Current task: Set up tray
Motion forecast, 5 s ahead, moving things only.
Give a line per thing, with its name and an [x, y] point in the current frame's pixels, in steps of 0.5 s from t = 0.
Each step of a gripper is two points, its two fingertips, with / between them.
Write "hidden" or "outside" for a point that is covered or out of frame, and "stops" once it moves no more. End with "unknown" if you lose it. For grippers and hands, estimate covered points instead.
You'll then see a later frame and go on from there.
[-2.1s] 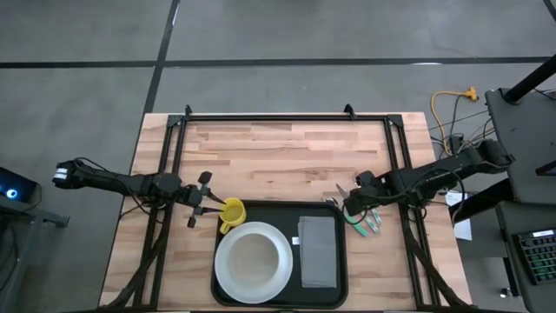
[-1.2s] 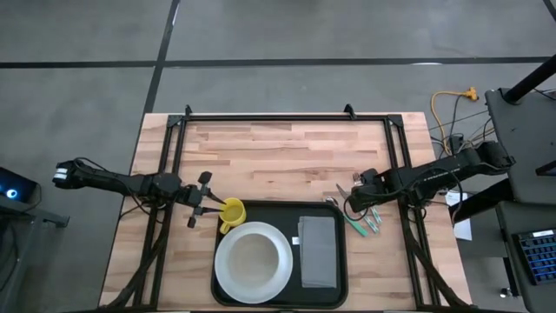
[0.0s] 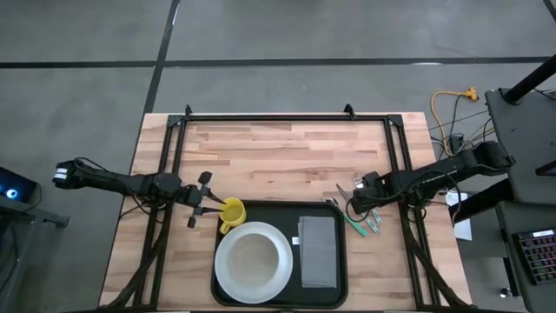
fork with teal handle: [368, 199] [368, 199] [368, 199] [369, 199] [363, 204] [364, 209] [358, 229] [342, 243] [332, 248] [322, 252] [322, 250]
robot's right gripper: [365, 203]/[373, 200] [366, 206]/[374, 202] [368, 206]/[372, 205] [370, 206]/[370, 205] [363, 204]/[364, 203] [363, 211]/[364, 211] [358, 230]/[359, 230] [344, 243]/[345, 243] [331, 253]/[332, 253] [321, 260]/[321, 260] [320, 260]/[321, 260]

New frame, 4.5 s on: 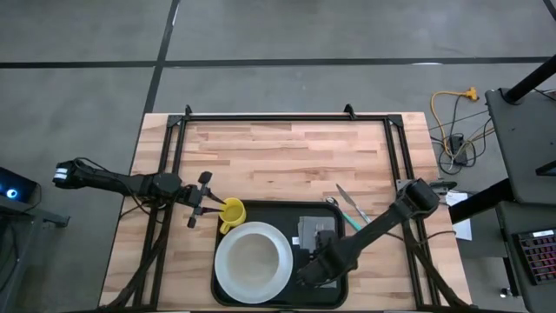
robot's right gripper: [321, 260]/[321, 260] [320, 260]/[321, 260] [320, 258]/[320, 258] [318, 258]/[318, 258] [318, 259]/[318, 259] [318, 259]/[319, 260] [320, 261]/[321, 261] [320, 259]/[324, 260] [318, 260]/[323, 260] [320, 259]/[323, 259] [314, 233]/[318, 231]

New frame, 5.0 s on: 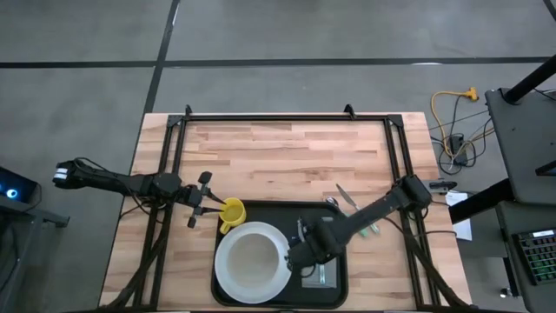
robot's right gripper: [314, 233]/[318, 231] [324, 208]/[327, 206] [341, 203]/[344, 200] [351, 208]/[353, 206] [353, 214]/[356, 211] [349, 225]/[352, 223] [355, 231]/[358, 228] stops

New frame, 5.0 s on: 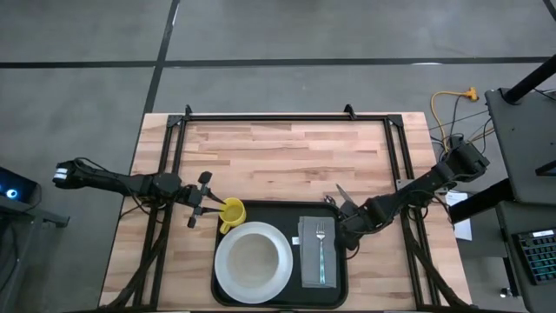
spoon with green handle: [344, 216] [344, 216] [344, 216] [343, 216] [345, 216] [346, 211] [347, 213] [347, 217] [339, 230] [324, 243] [316, 249]
robot's right gripper: [352, 230]/[353, 228] [351, 228]/[353, 226] [351, 228]/[353, 225] [351, 228]/[353, 224] [354, 225]/[355, 223] [352, 219]/[354, 217] [352, 219]/[354, 218] [348, 229]/[351, 228] [340, 242]/[342, 241] [324, 256]/[327, 255] [312, 266]/[315, 266]

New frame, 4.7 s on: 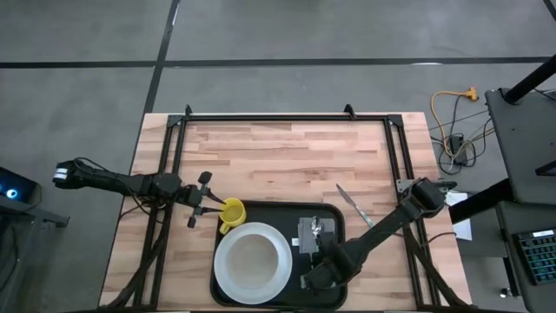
robot's right gripper: [318, 261]/[320, 261] [308, 269]/[311, 269] [310, 271]/[313, 271] [309, 267]/[312, 267] [309, 268]/[311, 268] [308, 268]/[313, 268] [309, 268]/[313, 268] [303, 268]/[307, 267] [289, 238]/[292, 235] [302, 213]/[305, 211] [321, 197]/[323, 195]

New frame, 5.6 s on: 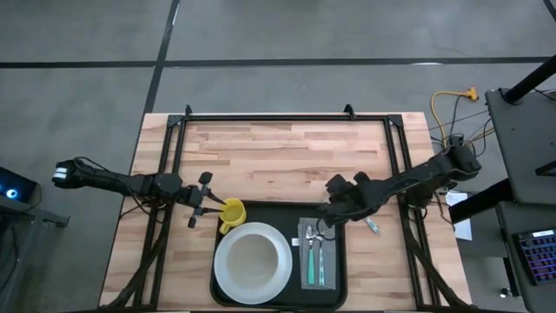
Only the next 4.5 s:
robot's right gripper: [334, 194]/[337, 191] [349, 200]/[351, 198] [355, 211]/[358, 208] [359, 212]/[362, 210] [360, 216]/[363, 213] [362, 217]/[364, 214] [362, 217]/[363, 215] [360, 217]/[361, 217] [358, 217]/[359, 216] [354, 221]/[355, 221]

